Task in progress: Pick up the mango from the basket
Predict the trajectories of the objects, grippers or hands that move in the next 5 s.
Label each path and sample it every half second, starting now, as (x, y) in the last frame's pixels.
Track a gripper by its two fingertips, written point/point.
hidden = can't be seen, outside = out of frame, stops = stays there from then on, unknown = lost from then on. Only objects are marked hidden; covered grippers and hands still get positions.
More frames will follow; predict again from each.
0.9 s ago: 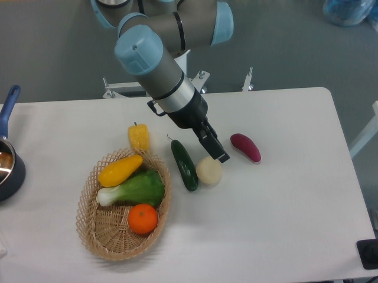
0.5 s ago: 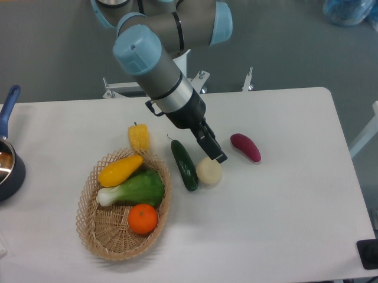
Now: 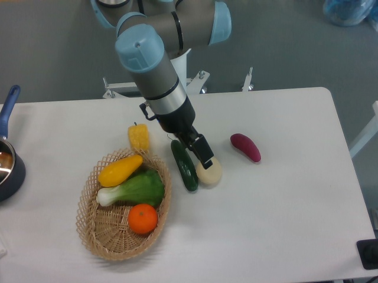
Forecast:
yellow mango: (120, 170) (120, 170) (120, 170) (120, 170) (120, 170) (120, 170) (120, 170) (120, 170) (120, 171) (120, 173) (122, 181)
gripper: (209, 166)/(190, 146) (180, 180)/(148, 168) (151, 179)/(123, 164) (138, 181)/(116, 161) (136, 180)/(114, 158) (133, 184)/(112, 162) (128, 185)/(110, 161) (126, 184)/(108, 161) (124, 183)/(109, 162) (120, 178)/(114, 169) (118, 181)/(111, 173)

